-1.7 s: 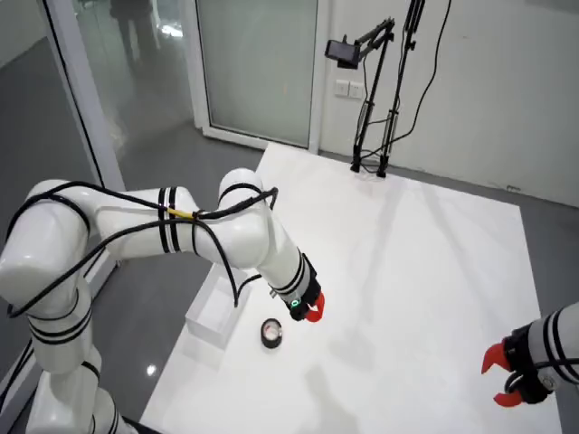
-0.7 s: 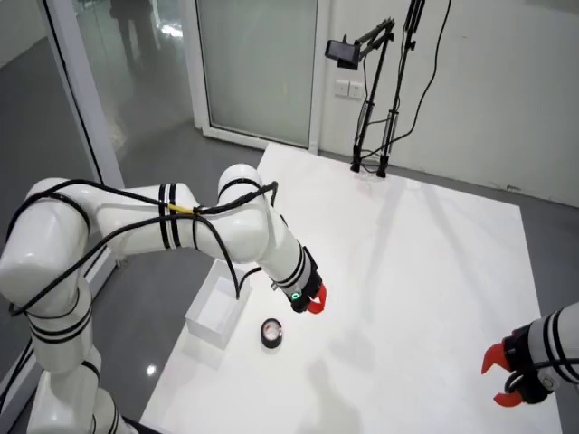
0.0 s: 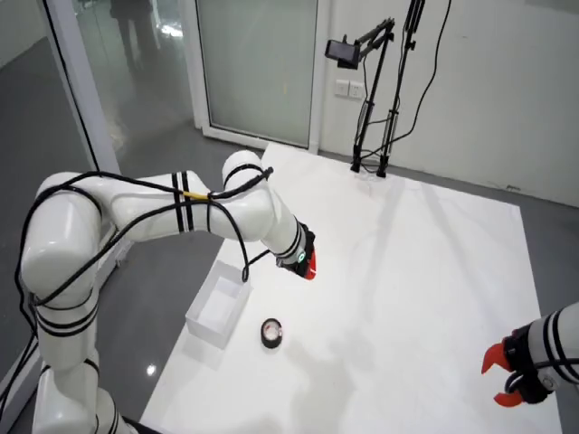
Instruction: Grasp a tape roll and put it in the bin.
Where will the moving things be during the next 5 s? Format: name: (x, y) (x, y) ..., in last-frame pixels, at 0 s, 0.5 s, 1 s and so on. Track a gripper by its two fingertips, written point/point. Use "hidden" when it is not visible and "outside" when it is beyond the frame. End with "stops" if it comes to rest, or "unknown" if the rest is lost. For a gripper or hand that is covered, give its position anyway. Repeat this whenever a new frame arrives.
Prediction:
black tape roll: (271, 333) (271, 333) (271, 333) (271, 333) (271, 333) (271, 333) (271, 333) (271, 335) (271, 331) (271, 320) (271, 309)
gripper: (309, 270)/(306, 277) (289, 281)/(287, 292) (270, 293)/(270, 318) (268, 307)/(270, 332) (271, 317)/(273, 341) (272, 326)/(274, 350) (272, 331)/(274, 355) (274, 332)/(276, 355) (274, 340)/(274, 343) (276, 341)/(276, 342) (277, 324)/(277, 325)

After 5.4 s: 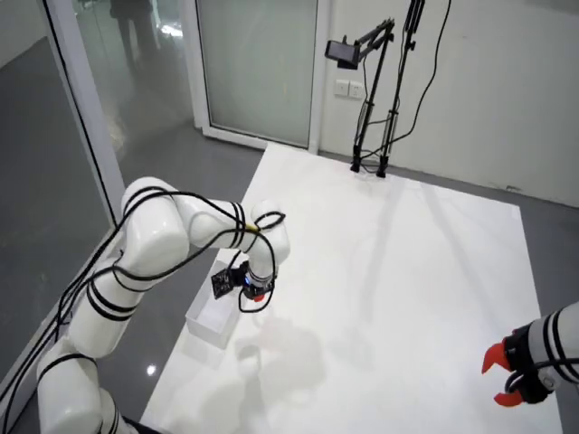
black tape roll: (253, 288) (227, 278) (215, 286) (216, 291) (218, 299) (221, 310) stops
gripper: (259, 297)/(259, 298) (232, 284)/(232, 285) (221, 293)/(221, 293) (222, 299)/(222, 299) (222, 289)/(229, 311) (228, 299)/(228, 299) (230, 278)/(230, 278) (251, 276)/(251, 277) (266, 292)/(266, 293) (272, 311)/(272, 312) (292, 328)/(292, 328)

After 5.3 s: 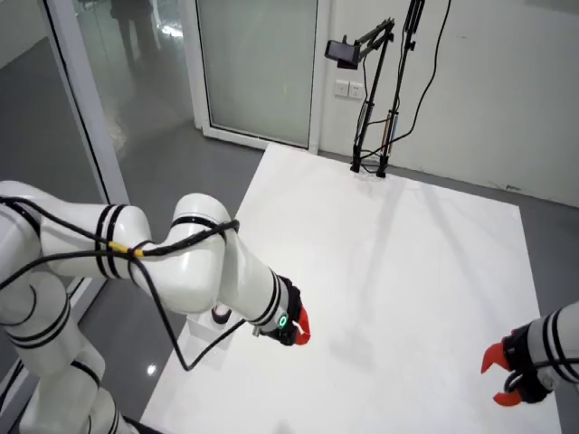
gripper: (295, 333)/(295, 333) (286, 331)/(286, 331) (281, 328)/(281, 328) (279, 325)/(279, 325) (278, 320)/(278, 320) (277, 313)/(277, 314) (276, 310)/(276, 310) (276, 308)/(276, 308) (275, 301)/(275, 301) stops

